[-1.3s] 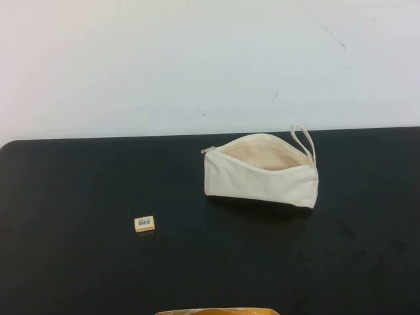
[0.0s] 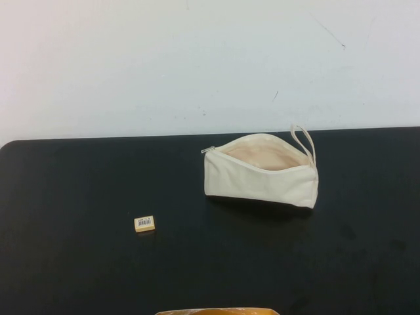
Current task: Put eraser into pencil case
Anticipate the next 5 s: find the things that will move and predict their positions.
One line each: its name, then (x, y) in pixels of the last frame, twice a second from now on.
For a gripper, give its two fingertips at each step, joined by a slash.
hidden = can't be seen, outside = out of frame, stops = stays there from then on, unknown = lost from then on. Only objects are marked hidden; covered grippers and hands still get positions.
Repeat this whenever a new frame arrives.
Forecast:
robot's left gripper: outside outside outside (46, 183)/(46, 184) (125, 193)/(138, 196) (141, 213)/(171, 216) (143, 220)/(173, 220) (143, 228)/(162, 228) (193, 151)/(212, 157) (256, 135)/(274, 140) (254, 137)/(268, 142)

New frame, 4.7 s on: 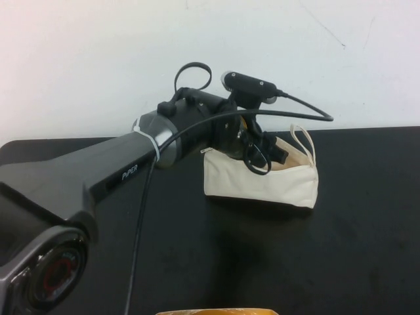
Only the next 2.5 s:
robot's left gripper: (255, 143)/(277, 150) (263, 114)/(264, 115) (229, 134)/(230, 134) (145, 185)/(145, 185) (86, 228)/(86, 228) outside

